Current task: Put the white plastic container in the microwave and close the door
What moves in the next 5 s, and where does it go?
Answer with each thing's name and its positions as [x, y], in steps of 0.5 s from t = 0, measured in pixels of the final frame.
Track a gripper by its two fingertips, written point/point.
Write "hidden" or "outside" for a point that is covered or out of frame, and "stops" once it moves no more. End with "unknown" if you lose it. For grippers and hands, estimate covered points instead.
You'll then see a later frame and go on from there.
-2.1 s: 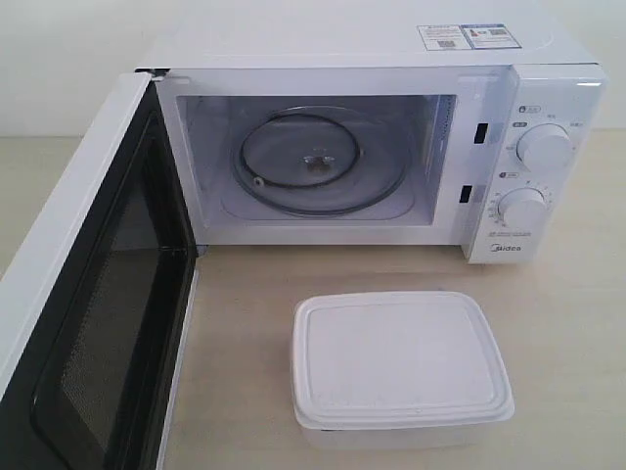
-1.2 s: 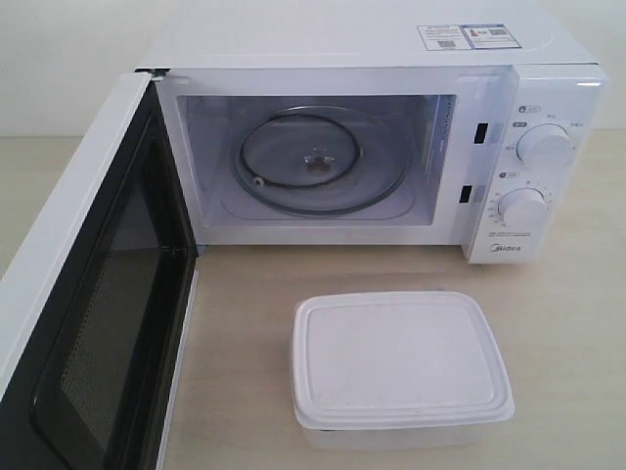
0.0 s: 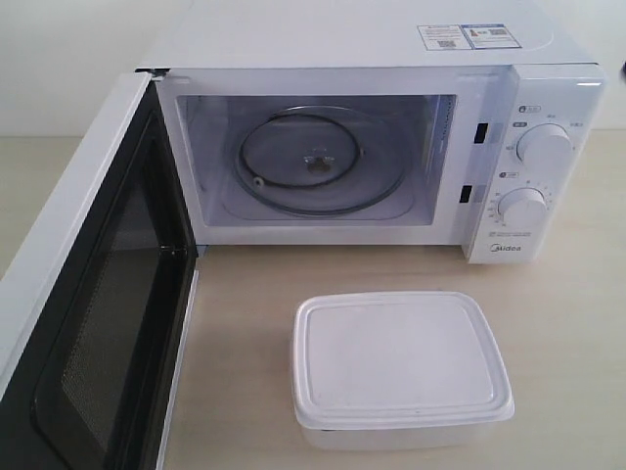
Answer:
white plastic container: [401, 367] [401, 367] [401, 367] [398, 362] [391, 350] [380, 326] [374, 308] stops
robot's right gripper: [622, 64]/[622, 64] [529, 254]/[530, 254] [459, 327]/[460, 328] [447, 462]/[447, 462] [474, 448]/[475, 448] [462, 318]/[462, 318] [510, 251]/[510, 251] [479, 282]/[479, 282] [370, 377]/[370, 377] [257, 390]/[258, 390] [354, 264]/[354, 264]

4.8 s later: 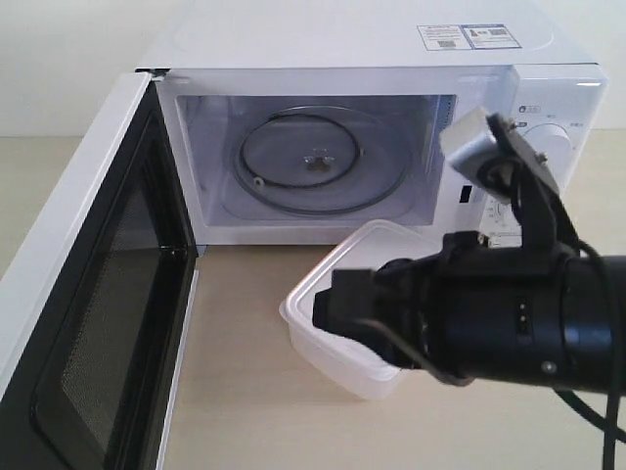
white plastic container: [374, 308] [374, 308] [374, 308] [374, 308] [374, 308] [374, 308] [373, 308] [372, 308] [367, 308] [359, 308] [365, 296]
robot's right gripper: [319, 303]/[319, 303] [403, 261]/[403, 262] [424, 335]/[437, 344] [414, 330]/[459, 365] [413, 284]/[446, 327] [413, 305]/[445, 345] [424, 286]/[457, 326] [421, 289]/[444, 315] [414, 294]/[439, 321] [420, 297]/[428, 306] [431, 283]/[439, 291]

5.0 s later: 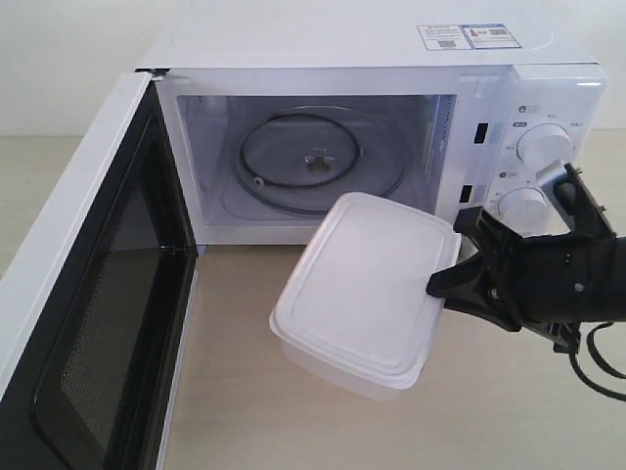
white plastic container: [365, 296] [382, 285] [393, 286] [370, 272] [350, 260] [311, 230] [311, 195] [303, 168] [302, 144] [287, 149] [287, 154]
robot's right gripper: [431, 283]/[439, 291] [449, 289]/[456, 300] [472, 285]/[480, 298] [446, 276]/[452, 287] [411, 281]/[416, 290] [357, 250]/[362, 260] [343, 207]/[347, 216] [331, 181]/[333, 189] [333, 146]/[335, 154] [317, 153]/[320, 161] [312, 140]/[324, 175]

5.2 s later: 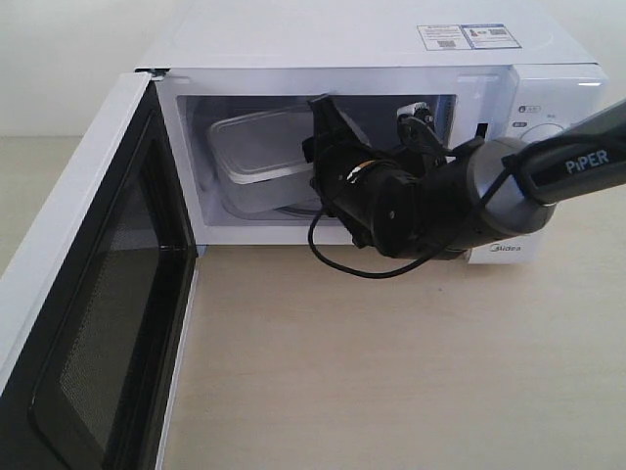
white plastic container: [288, 156] [288, 156] [288, 156] [288, 156] [288, 156] [288, 155] [291, 151] [294, 148] stops
robot's right gripper: [311, 139]/[323, 176] [304, 148]/[330, 179] [303, 203]/[343, 207] [302, 221]/[304, 220] [278, 187]/[278, 187] [250, 191]/[251, 191] [269, 177]/[269, 177] [271, 221]/[271, 221] [266, 337]/[266, 337] [320, 374]/[320, 374] outside

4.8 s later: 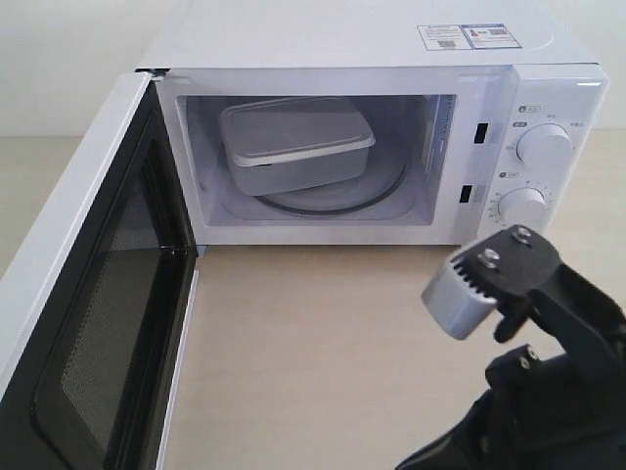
microwave door: [100, 313] [100, 313] [100, 313] [100, 313] [100, 313] [100, 313] [100, 313] [141, 314] [255, 293] [320, 247] [328, 187]
robot's left gripper: outside outside outside outside outside outside outside [57, 283]/[59, 287] [202, 239]/[204, 243] [261, 193]/[264, 196] [312, 149]/[315, 151]
robot's right gripper: outside outside [417, 464]/[417, 464] [416, 463]/[417, 463] [411, 442]/[411, 442] [411, 440]/[411, 439] [399, 396]/[399, 396] [364, 241]/[364, 241] [447, 48]/[448, 48] [545, 128]/[545, 128] [535, 163]/[535, 162]

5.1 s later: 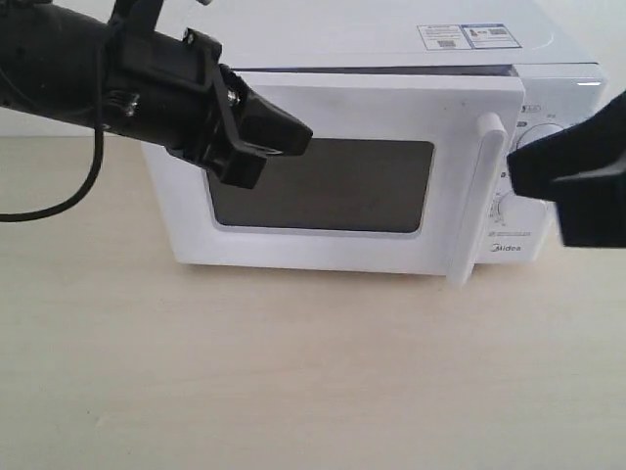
microwave door: [328, 174] [328, 180] [328, 186] [329, 190] [329, 190] [329, 190] [328, 179] [323, 169] stops
robot's left gripper: [308, 138]/[311, 140] [253, 80]/[257, 83] [250, 107]/[253, 110] [143, 33]/[146, 36] outside outside outside outside outside outside outside
robot's right gripper: [510, 173]/[510, 172] [402, 172]/[402, 172] [358, 165]/[358, 165] [395, 116]/[395, 116] [409, 126]/[409, 126] [433, 131]/[433, 131] [423, 108]/[423, 108] [419, 93]/[419, 93] [408, 96]/[408, 96] [401, 112]/[401, 112] [447, 67]/[448, 67]

